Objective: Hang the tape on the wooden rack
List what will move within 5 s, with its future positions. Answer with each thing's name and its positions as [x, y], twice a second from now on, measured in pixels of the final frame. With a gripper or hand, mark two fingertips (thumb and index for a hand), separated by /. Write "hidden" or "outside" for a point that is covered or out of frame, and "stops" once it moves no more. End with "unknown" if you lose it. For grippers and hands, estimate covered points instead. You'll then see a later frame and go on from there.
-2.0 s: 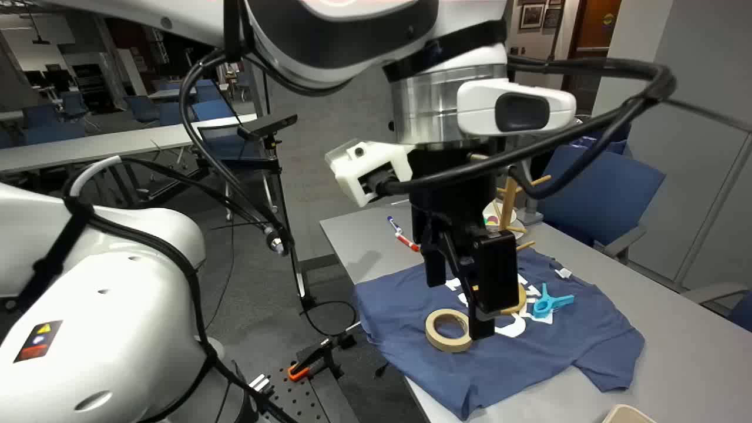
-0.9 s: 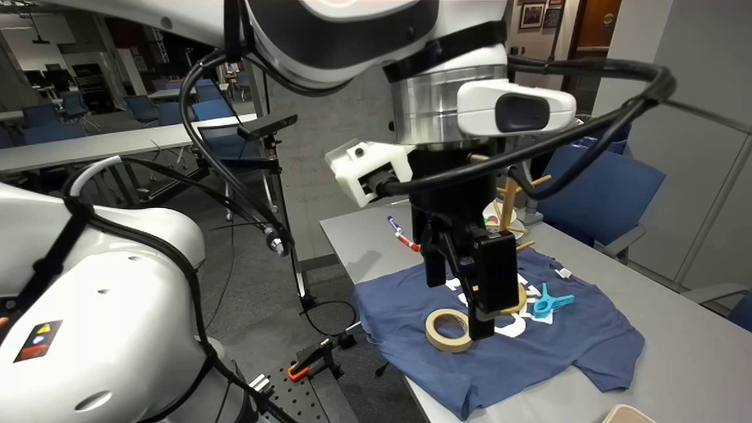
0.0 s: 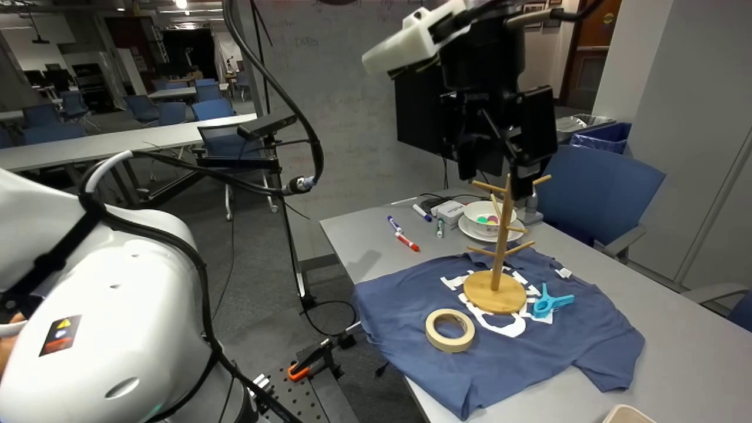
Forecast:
gripper: [524, 196]/[473, 179] [490, 239]/[449, 216] [452, 268]/[421, 241] [455, 267]/[424, 241] [461, 283]/[434, 256] [457, 314]/[433, 286] [456, 319]/[432, 290] [459, 333]/[436, 305] [465, 344]/[443, 316] [465, 348]/[443, 320] [467, 359]/[445, 330]

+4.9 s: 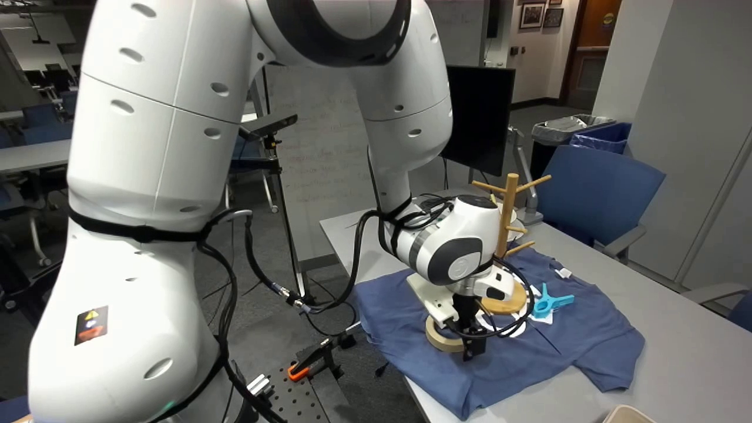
beige masking tape roll: [450, 330] [450, 330] [459, 325] [469, 320] [479, 314] [491, 307] [504, 301] [543, 271] [563, 248] [552, 233] [541, 231]
operator's hand: outside outside outside outside [5, 334]/[32, 341] [4, 330]/[31, 336] [4, 325]/[31, 330] [5, 318]/[27, 325] [14, 315]/[27, 324] stops
gripper: [466, 358]/[445, 329] [466, 359]/[451, 340] [461, 356]/[456, 348] [469, 358]/[464, 350] [495, 333]/[489, 325] [496, 329]/[490, 322] [520, 323]/[514, 315] [565, 289]/[559, 281] [582, 271]/[576, 262] [573, 253]/[569, 244] [552, 248]/[548, 240]

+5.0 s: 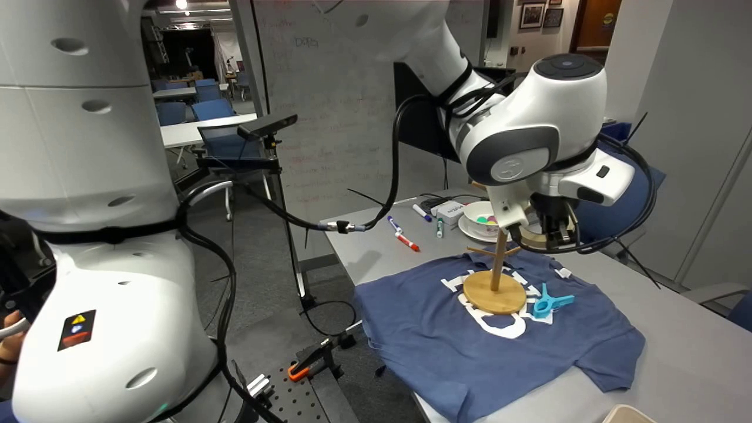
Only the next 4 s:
beige masking tape roll: [541, 231] [533, 233] [525, 235] [519, 237] [512, 239] stops
gripper: [552, 248]/[548, 240] [533, 260]/[530, 251] [526, 266]/[522, 257] [527, 276]/[518, 253] [540, 285]/[523, 251] [556, 275]/[533, 241] [552, 240]/[526, 209] [531, 217]/[504, 189] [523, 210]/[494, 182]

